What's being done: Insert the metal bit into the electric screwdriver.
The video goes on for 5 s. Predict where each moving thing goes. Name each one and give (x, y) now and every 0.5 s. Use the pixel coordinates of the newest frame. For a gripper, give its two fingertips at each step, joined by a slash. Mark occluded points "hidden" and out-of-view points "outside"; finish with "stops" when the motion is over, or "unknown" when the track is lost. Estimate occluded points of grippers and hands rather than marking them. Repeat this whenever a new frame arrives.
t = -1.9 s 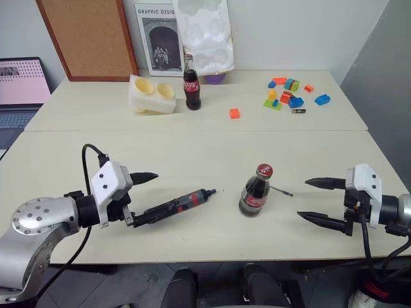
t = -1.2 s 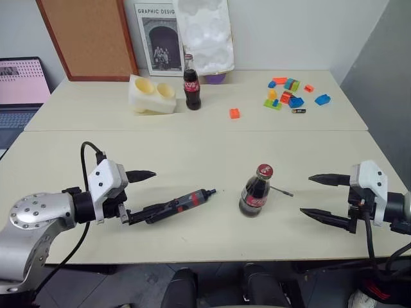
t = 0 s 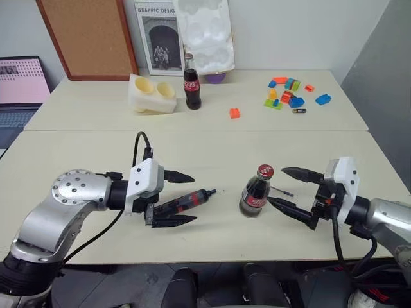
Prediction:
glass Coca-Cola bottle: (256, 191) (256, 191) (256, 191) (254, 193) (260, 183) (304, 153) (329, 138) (337, 135) stops
left gripper: (195, 180)/(198, 218) (203, 180)/(205, 217) (204, 176)/(206, 213) (208, 170)/(212, 206) (214, 158)/(221, 194) (235, 150)/(243, 185) (256, 145)/(266, 177) (264, 142)/(275, 173) (267, 140)/(278, 171) (263, 137)/(274, 168) (223, 138)/(234, 167)
right gripper: (281, 170)/(266, 198) (265, 161)/(251, 187) (259, 164)/(252, 179) (255, 165)/(250, 177) (261, 156)/(256, 168) (310, 128)/(300, 137) (339, 113)/(327, 118) (352, 111)/(340, 115) (363, 113)/(341, 117) (369, 119)/(338, 124) (344, 144)/(322, 162)

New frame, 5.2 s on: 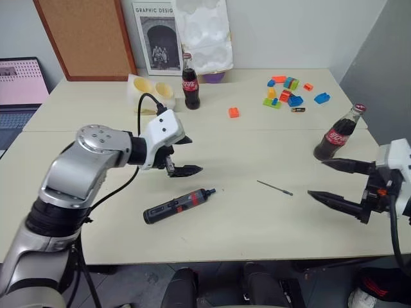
dark electric screwdriver: (178, 205) (178, 205) (178, 205) (178, 205) (178, 203) (192, 168) (217, 145) (235, 146) (232, 151) stops
left gripper: (193, 142)/(203, 169) (191, 179)/(193, 209) (196, 188)/(199, 210) (202, 190)/(205, 206) (205, 189)/(208, 203) (211, 146)/(220, 161) (224, 118)/(239, 129) (235, 120)/(251, 127) (231, 127)/(246, 135) (232, 127)/(247, 135) (234, 126)/(249, 133)
right gripper: (321, 162)/(307, 191) (292, 179)/(286, 214) (283, 183)/(277, 219) (277, 186)/(271, 222) (277, 185)/(269, 221) (278, 175)/(269, 212) (281, 158)/(268, 192) (285, 143)/(268, 173) (292, 143)/(278, 172) (291, 155)/(280, 182) (283, 173)/(275, 198)

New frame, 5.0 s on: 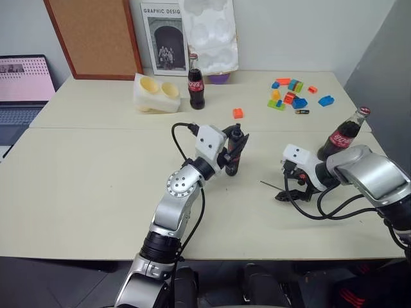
dark electric screwdriver: (234, 150) (235, 150) (235, 150) (229, 153) (226, 156) stops
thin metal bit: (276, 188) (276, 189) (275, 184) (273, 136) (262, 94) (237, 88) (231, 94) (233, 101) (233, 105) (233, 107) (234, 110)
left gripper: (234, 126)/(249, 133) (235, 125)/(250, 133) (235, 125)/(250, 133) (229, 128)/(244, 136) (226, 131)/(241, 140) stops
right gripper: (283, 173)/(275, 198) (281, 189)/(280, 193) (278, 184)/(276, 187) (273, 138)/(271, 141) (261, 98)/(259, 101) (236, 93)/(233, 96) (231, 99)/(227, 101) (234, 105)/(230, 107) (233, 109)/(229, 111) (233, 114)/(230, 116) (233, 118)/(230, 121)

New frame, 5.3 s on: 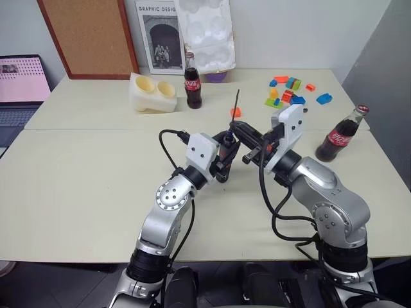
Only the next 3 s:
dark electric screwdriver: (225, 157) (220, 151) (200, 132) (192, 148) (186, 160) stops
thin metal bit: (234, 111) (230, 106) (216, 87) (225, 134) (232, 171) stops
left gripper: (227, 132)/(241, 141) (222, 126)/(236, 135) (202, 110)/(216, 118) (204, 137)/(210, 149) (207, 160)/(205, 174) (208, 145)/(211, 179) (156, 137)/(164, 165)
right gripper: (234, 121)/(230, 124) (252, 112)/(237, 122) (284, 107)/(258, 125) (281, 137)/(265, 164) (279, 162)/(272, 196) (279, 161)/(270, 195) (292, 158)/(283, 190)

